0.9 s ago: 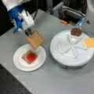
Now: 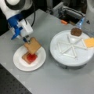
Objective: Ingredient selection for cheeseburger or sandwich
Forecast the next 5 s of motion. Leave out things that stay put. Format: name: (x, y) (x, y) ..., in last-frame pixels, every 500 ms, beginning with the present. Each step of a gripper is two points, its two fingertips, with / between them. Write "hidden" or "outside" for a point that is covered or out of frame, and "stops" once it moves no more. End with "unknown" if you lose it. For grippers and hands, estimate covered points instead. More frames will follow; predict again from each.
light brown bread slice: (33, 46) (30, 49) (29, 51) (29, 52) (29, 53) (30, 53) (30, 53) (34, 55) (36, 55) (39, 56) (40, 56)
red tomato slice: (32, 57) (32, 57) (32, 57) (32, 57) (32, 57) (32, 57) (32, 57) (33, 58) (34, 59) (35, 60) (36, 60)
gripper: (29, 44)/(29, 43) (25, 48)/(26, 48) (25, 50)/(26, 50) (26, 51)/(27, 51) (26, 51)/(26, 50) (26, 51)/(27, 51) (26, 51)/(27, 51) (26, 51)/(27, 51) (23, 50)/(27, 49) (20, 49)/(25, 48) (16, 48)/(20, 46)

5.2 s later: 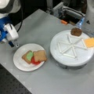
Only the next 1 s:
gripper: (14, 47)/(18, 47) (10, 49)/(16, 55) (17, 53)/(26, 62)

